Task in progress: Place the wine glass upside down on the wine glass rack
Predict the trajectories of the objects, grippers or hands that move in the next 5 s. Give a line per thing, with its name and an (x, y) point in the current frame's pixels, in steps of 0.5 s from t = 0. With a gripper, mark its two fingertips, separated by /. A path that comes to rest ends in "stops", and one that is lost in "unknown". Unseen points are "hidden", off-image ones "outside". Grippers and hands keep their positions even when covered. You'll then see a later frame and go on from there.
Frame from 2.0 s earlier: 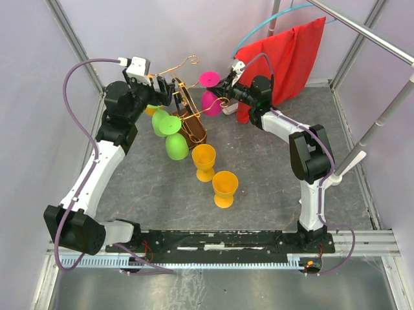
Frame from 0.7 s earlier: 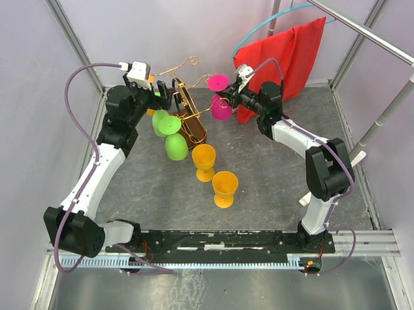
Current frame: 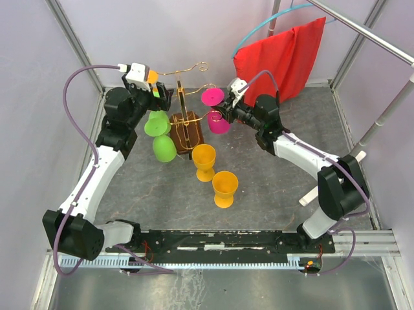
pink wine glass: (217, 113) (209, 123) (228, 114) (223, 106) (217, 95) (212, 92) (207, 91) (207, 89) (210, 87) (213, 89) (214, 92)
green wine glass: (161, 141) (152, 140) stops
robot's right gripper: (212, 105)/(212, 104) (203, 114)/(204, 114) (223, 105)/(224, 104) (219, 97)/(219, 96) (214, 84)/(215, 84) (209, 81)/(210, 81) (202, 85)/(203, 84) (203, 80)/(204, 80) (207, 76)/(208, 75) (212, 79)/(213, 79) (210, 82)/(210, 82)

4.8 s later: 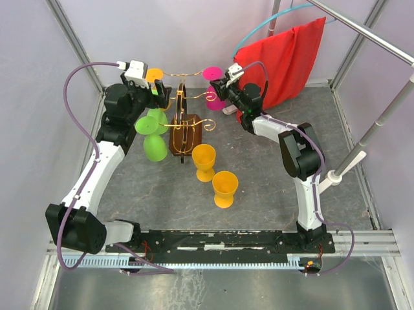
orange wine glass: (224, 188) (224, 188) (224, 188) (224, 188) (224, 188) (224, 188) (224, 188) (227, 178) (234, 163) (237, 124) (238, 107)
robot's left gripper: (149, 83)/(170, 88) (150, 83)/(170, 88) (154, 77)/(174, 84) (198, 93)/(211, 111) (228, 128)/(234, 149) (227, 149)/(231, 170) (224, 156)/(228, 175) (226, 165)/(227, 165) (234, 151)/(234, 151) (230, 108)/(230, 108) (227, 98)/(227, 98)
robot's right gripper: (212, 82)/(212, 81) (207, 85)/(209, 83) (215, 107)/(223, 100) (238, 109)/(252, 103) (257, 110)/(273, 107) (260, 114)/(275, 111) (261, 113)/(276, 111) (261, 113)/(277, 111) (270, 107)/(285, 107) (272, 87)/(283, 96) (260, 82)/(266, 95)

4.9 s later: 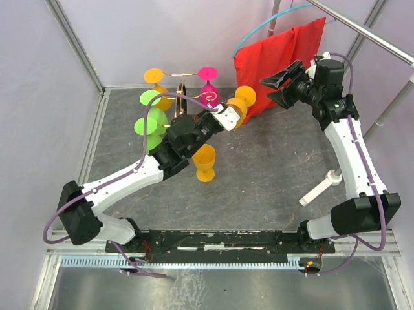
orange wine glass: (238, 107) (236, 103) (234, 98) (233, 94) (232, 93) (232, 87) (238, 81) (249, 92) (245, 107) (233, 116) (221, 120)
robot's left gripper: (227, 101)/(227, 101) (225, 93)/(225, 93) (223, 93)/(223, 93) (220, 93)/(220, 93) (219, 93)/(219, 93) (213, 90)/(226, 98) (207, 99)/(225, 112) (178, 63)/(200, 70) (164, 59)/(187, 65) (158, 59)/(182, 65) (157, 62)/(181, 68)
robot's right gripper: (262, 81)/(268, 94) (252, 80)/(256, 93) (237, 83)/(241, 95) (231, 81)/(233, 89) (228, 80)/(229, 84) (228, 76)/(228, 76) (240, 52)/(240, 52) (251, 83)/(251, 83) (243, 94)/(243, 94) (222, 104)/(222, 104) (213, 107)/(213, 107)

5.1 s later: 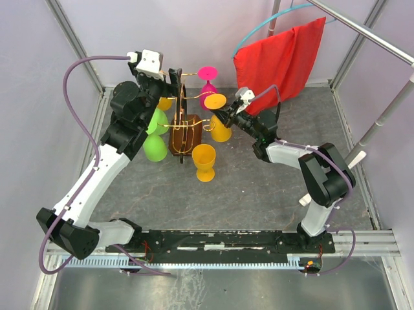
orange wine glass: (219, 120) (213, 118) (208, 116) (209, 111) (213, 109) (216, 111) (217, 111) (213, 113) (217, 113) (215, 109) (214, 108)
robot's left gripper: (157, 63)/(181, 69) (157, 63)/(180, 69) (156, 63)/(179, 69) (154, 63)/(178, 68) (154, 63)/(178, 68) (154, 63)/(178, 68) (155, 64)/(178, 70) (154, 65)/(178, 71) (156, 64)/(182, 72) (180, 80)/(199, 96) (210, 131)/(219, 154)
robot's right gripper: (211, 107)/(211, 107) (206, 105)/(206, 105) (201, 102)/(201, 102) (203, 97)/(203, 97) (209, 93)/(209, 93) (213, 96)/(213, 96) (210, 98)/(210, 98) (205, 101)/(207, 99) (212, 109)/(220, 104) (227, 117)/(239, 112) (250, 111)/(267, 110)

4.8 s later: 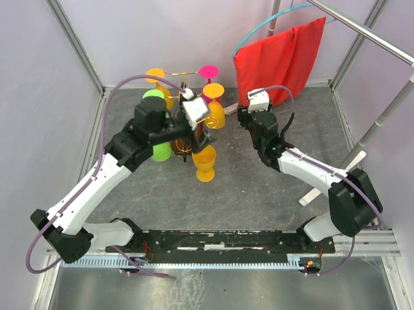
orange wine glass: (204, 161) (204, 161) (204, 161) (207, 159) (220, 148) (235, 122) (236, 94) (230, 83) stops
robot's left gripper: (205, 115)/(216, 137) (208, 149)/(215, 171) (209, 159)/(214, 178) (209, 167)/(211, 172) (216, 162)/(216, 162) (239, 140)/(239, 140) (241, 106)/(241, 106) (237, 96)/(237, 96) stops
robot's right gripper: (243, 110)/(260, 107) (258, 114)/(275, 114) (261, 115)/(278, 115) (263, 115)/(280, 115) (266, 116)/(283, 116) (292, 109)/(308, 117) (290, 90)/(299, 102) (270, 70)/(270, 81) (249, 69)/(249, 79) (238, 68)/(238, 75) (236, 66)/(236, 71)

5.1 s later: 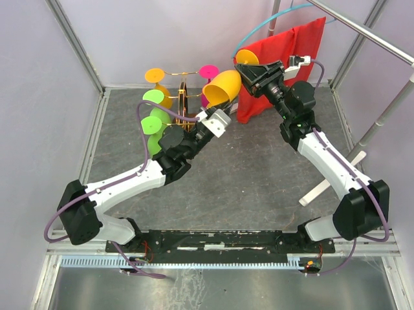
orange wine glass: (228, 81) (229, 82) (232, 86) (248, 104) (245, 138) (227, 146) (218, 150) (213, 147) (211, 142) (213, 139) (217, 138)
robot's left gripper: (238, 97)/(238, 97) (238, 97)/(246, 106) (227, 105)/(241, 121) (203, 88)/(221, 102) (179, 60)/(199, 69) (178, 60)/(197, 66) (177, 60)/(196, 67) (174, 61)/(193, 67) (173, 62)/(192, 68) (172, 65)/(191, 72) (170, 64)/(189, 70)
robot's right gripper: (236, 66)/(236, 71) (236, 66)/(236, 66) (239, 63)/(239, 63) (251, 82)/(251, 82) (242, 123)/(242, 123) (223, 132)/(223, 132) (214, 137)/(214, 137) (208, 134)/(208, 134) (206, 130)/(206, 130) (211, 124)/(211, 124) (215, 126)/(215, 126)

